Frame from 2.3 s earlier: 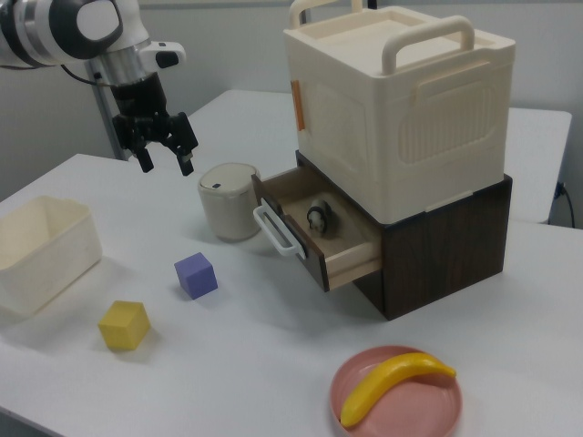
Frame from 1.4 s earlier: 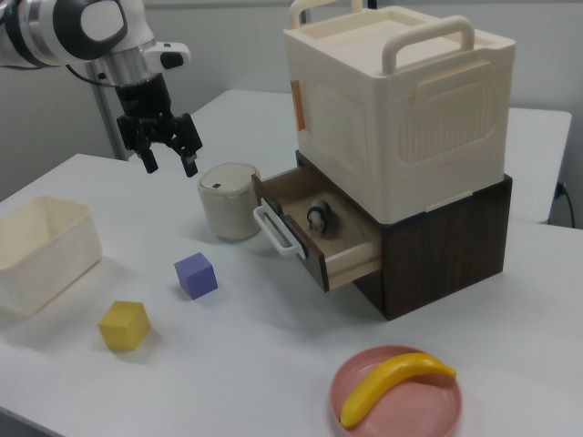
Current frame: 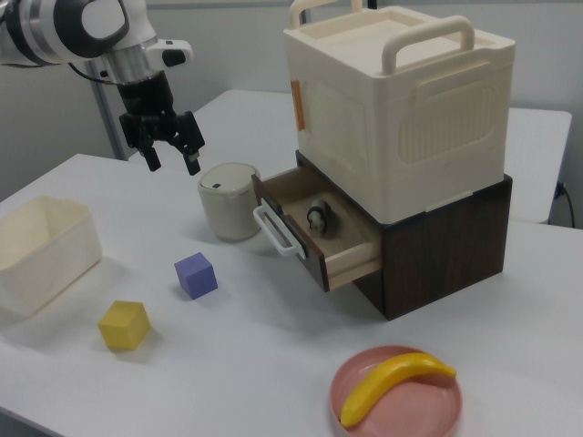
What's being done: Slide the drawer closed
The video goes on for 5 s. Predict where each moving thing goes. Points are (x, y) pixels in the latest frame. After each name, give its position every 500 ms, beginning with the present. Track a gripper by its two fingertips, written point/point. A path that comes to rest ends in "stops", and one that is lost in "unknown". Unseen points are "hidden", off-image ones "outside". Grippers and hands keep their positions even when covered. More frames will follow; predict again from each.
gripper: (195, 173)/(158, 170) (199, 175)/(163, 171) (201, 178)/(165, 175) (196, 185)/(180, 183) (197, 183)/(197, 183) (240, 190)/(240, 190) (249, 227)/(249, 227) (240, 236)/(240, 236) (245, 243)/(245, 243) (254, 239)/(254, 239) (265, 235)/(265, 235)

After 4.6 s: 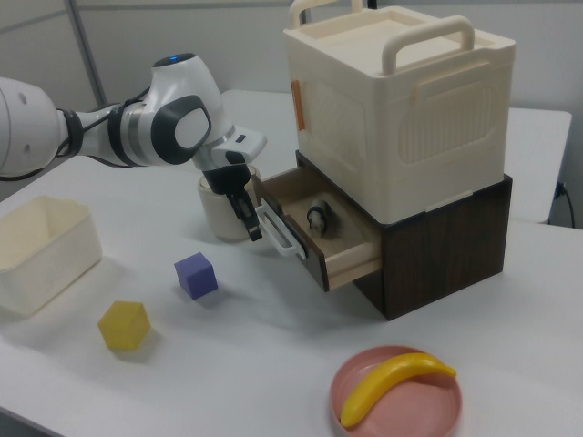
wooden drawer with white handle: (333, 215) (343, 210) (354, 206) (364, 202) (374, 198) (379, 197) (382, 196) stops
gripper: (258, 239)/(258, 238) (268, 234)/(268, 234) (283, 222)/(283, 222) (293, 228)/(293, 227) (310, 234)/(310, 234) (318, 231)/(318, 231) (322, 229)/(322, 229) (323, 228)/(323, 228) (328, 234)/(319, 223) (300, 228)/(282, 215) (206, 201)/(179, 200)

